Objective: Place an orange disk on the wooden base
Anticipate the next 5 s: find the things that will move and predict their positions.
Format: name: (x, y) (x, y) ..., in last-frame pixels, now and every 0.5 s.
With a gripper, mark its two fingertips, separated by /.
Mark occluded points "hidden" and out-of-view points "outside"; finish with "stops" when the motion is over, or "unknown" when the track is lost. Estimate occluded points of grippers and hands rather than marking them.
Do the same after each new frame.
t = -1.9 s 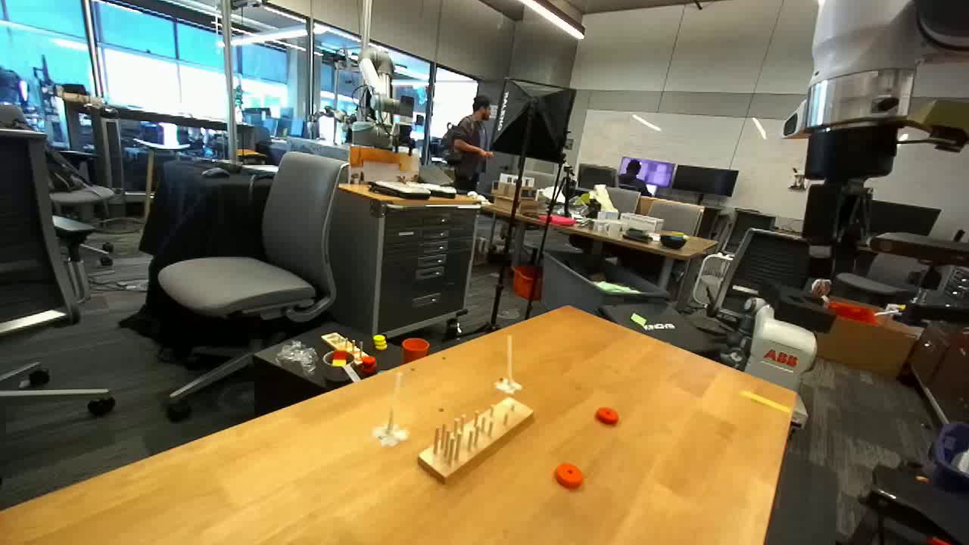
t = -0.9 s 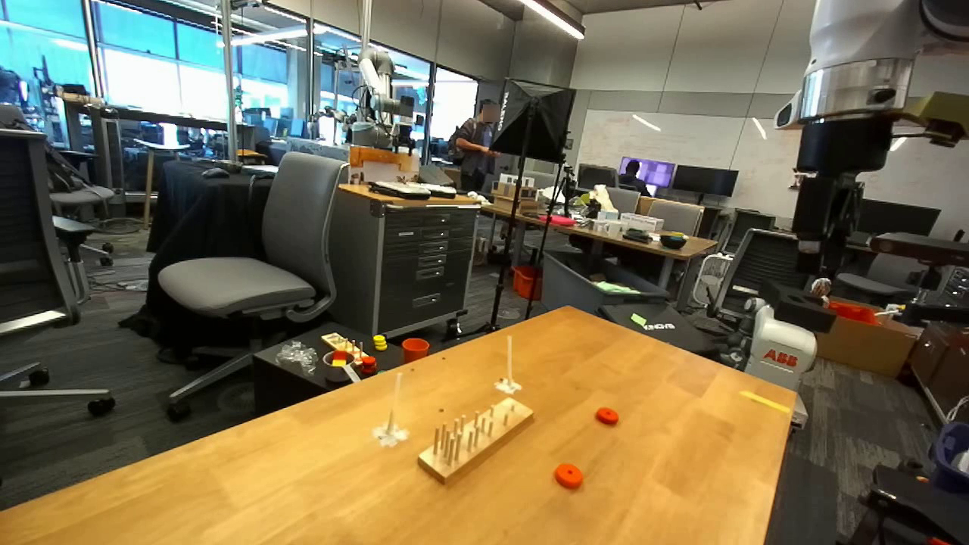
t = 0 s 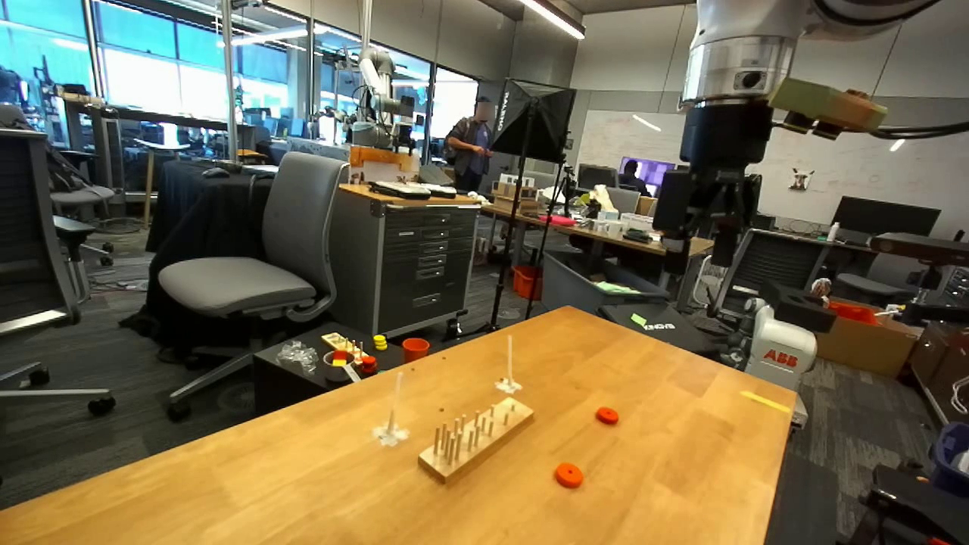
gripper: (718, 264)/(675, 272) (696, 282)/(655, 296) (649, 323)/(602, 336) (611, 354)/(558, 357) (609, 373)/(556, 379) (597, 407)/(544, 413) (599, 438)/(546, 447) (602, 448)/(548, 456) (609, 460)/(556, 470) (605, 466)/(552, 475) (600, 468)/(548, 476)

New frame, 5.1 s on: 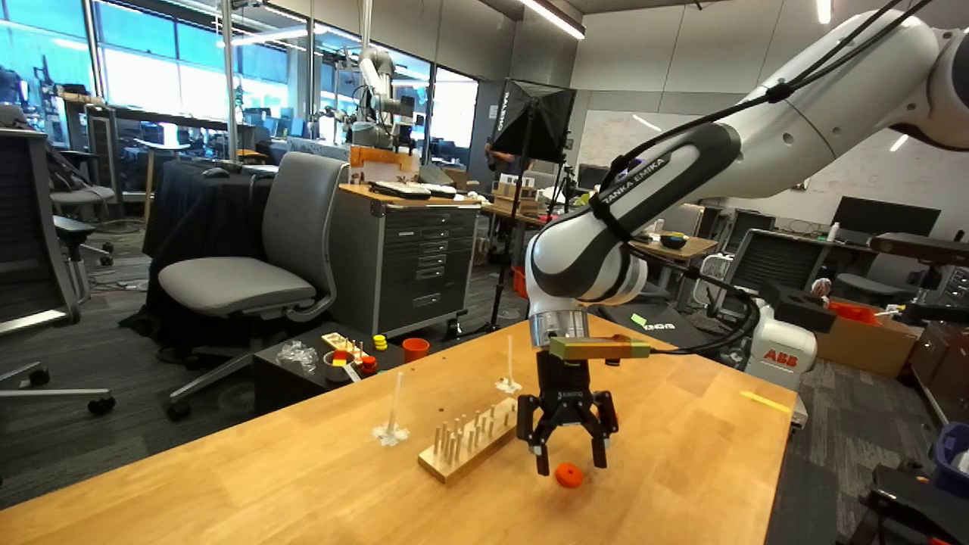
orange disk: (568, 475) (568, 475) (568, 475) (568, 475) (568, 470) (559, 448) (543, 421) (524, 397) (511, 386) stops
gripper: (600, 468)/(547, 476) (596, 466)/(544, 473) (596, 472)/(544, 480) (587, 476)/(559, 481) (584, 472)/(560, 476) (575, 451)/(552, 453) (560, 425)/(536, 425) (538, 398)/(514, 396) (526, 392)/(501, 388) stops

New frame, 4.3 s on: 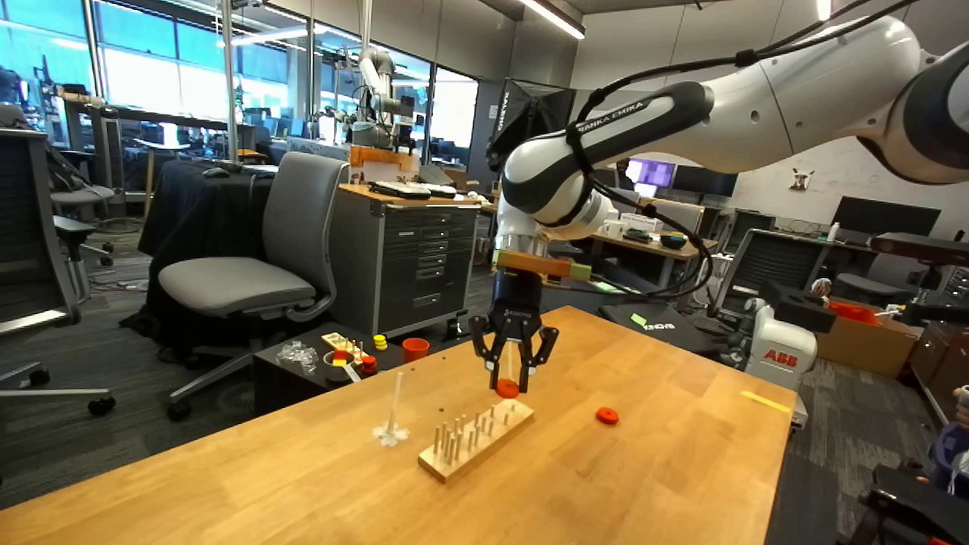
orange disk: (507, 388) (508, 392) (510, 396) (511, 400) (513, 405) (513, 409) (508, 406) stops
gripper: (523, 393)/(497, 391) (522, 396)/(497, 393) (525, 401)/(500, 398) (527, 404)/(502, 403) (529, 410)/(504, 409) (529, 413)/(504, 412) (525, 410)/(500, 408) stops

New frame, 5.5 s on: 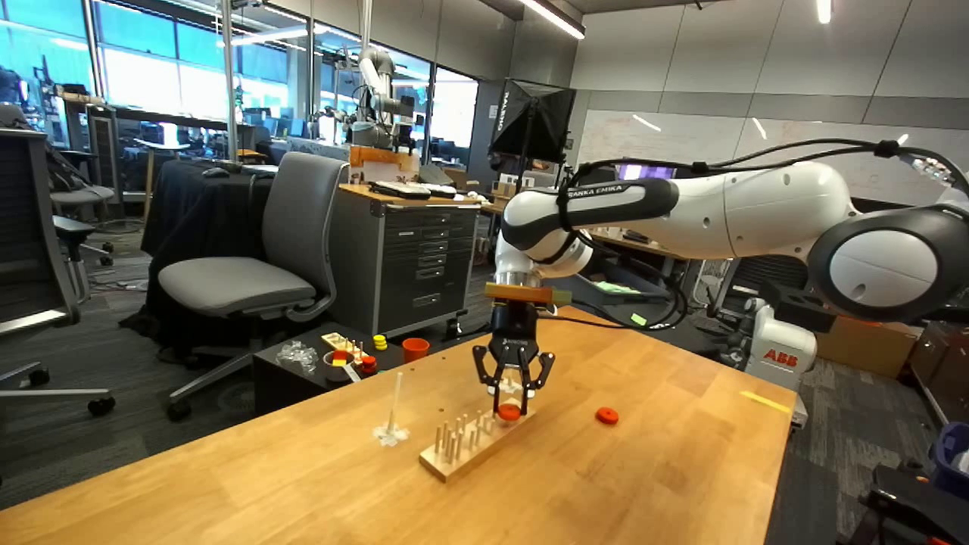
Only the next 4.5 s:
gripper: (524, 416)/(500, 414) (528, 419)/(503, 417) (533, 417)/(501, 414) (540, 385)/(487, 380) (533, 350)/(480, 346) (513, 317)/(460, 312) (543, 297)/(492, 307) (578, 276)/(533, 304) (567, 281)/(526, 311) (569, 291)/(533, 319)

